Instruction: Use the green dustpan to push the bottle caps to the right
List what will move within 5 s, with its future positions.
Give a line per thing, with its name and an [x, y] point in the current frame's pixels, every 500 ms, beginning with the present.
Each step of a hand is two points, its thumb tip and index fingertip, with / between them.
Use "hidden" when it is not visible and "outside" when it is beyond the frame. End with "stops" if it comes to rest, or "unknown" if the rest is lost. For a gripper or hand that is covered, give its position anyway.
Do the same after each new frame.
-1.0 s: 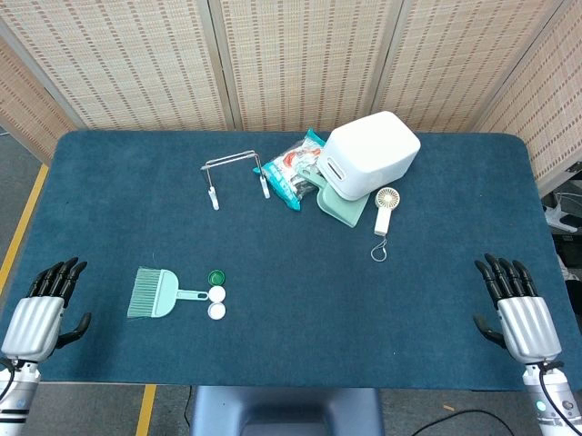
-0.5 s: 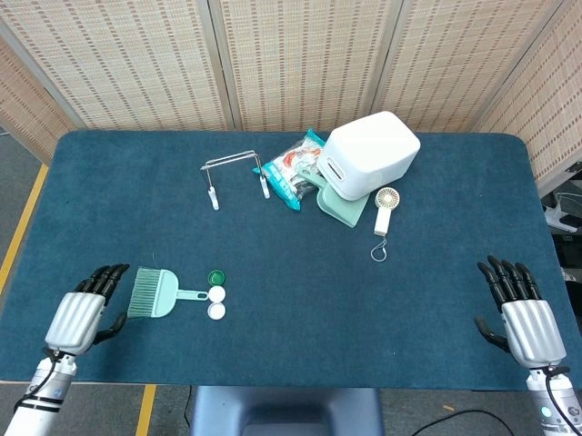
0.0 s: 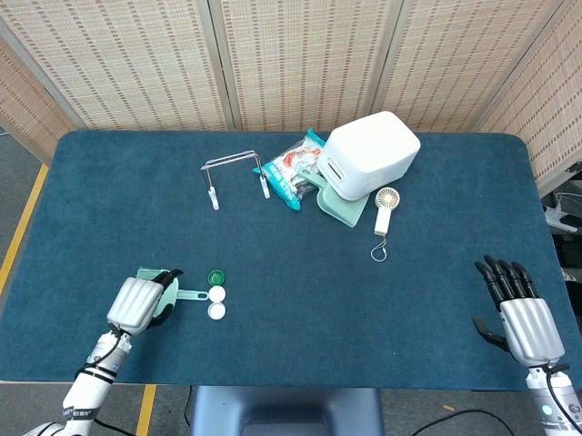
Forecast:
mint green hand brush: [163, 292] [163, 292] [163, 292] [163, 292] [161, 293] [164, 291] [187, 290] [210, 293] [209, 290] [216, 292] [247, 294]
green bottle cap: [216, 277] [216, 277] [216, 277] [216, 277] [216, 277] [216, 277] [216, 277] [216, 277] [217, 277] [222, 278] [254, 280]
white bottle cap: [216, 293] [216, 293] [216, 293] [216, 293] [216, 293] [216, 293] [216, 293] [216, 293] [217, 294] [219, 294] [251, 297]
white bottle cap: [216, 311] [216, 311] [216, 311] [216, 311] [216, 311] [216, 311] [216, 311] [216, 311] [217, 311] [217, 311] [249, 313]
left robot hand: [170, 306]/[181, 272] [194, 309]/[204, 282] [190, 307]/[199, 285] [186, 302]/[195, 283] [185, 300]/[194, 282] [184, 293]/[191, 275] [195, 283]/[193, 267] [214, 290]/[213, 273] [218, 292]/[218, 276] [225, 293]/[224, 277] [256, 295]/[256, 279]
right robot hand: [475, 319]/[476, 263] [473, 322]/[472, 266] [471, 323]/[469, 268] [469, 324]/[467, 270] [468, 325]/[466, 270] [467, 326]/[464, 271] [467, 328]/[463, 272] [467, 328]/[463, 272] [467, 328]/[463, 272] stops

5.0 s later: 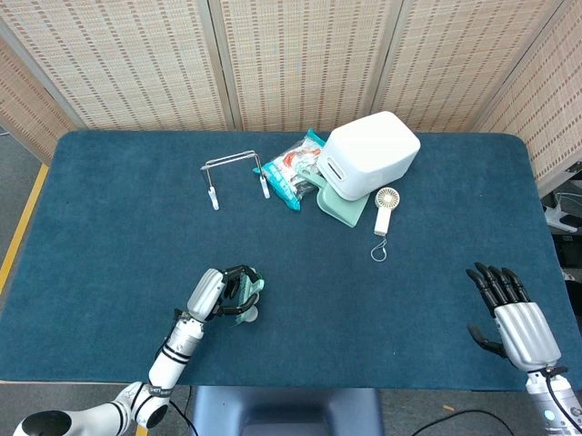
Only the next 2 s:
mint green hand brush: [247, 294] [265, 290] [206, 275] [176, 294] [181, 296]
green bottle cap: [254, 280] [273, 282] stops
white bottle cap: [251, 297] [271, 300] stops
white bottle cap: [249, 313] [266, 316] stops
left robot hand: [256, 295]/[256, 279] [271, 294]/[272, 277] [218, 285]/[222, 270] [194, 307]/[197, 291] [195, 305]/[206, 263]

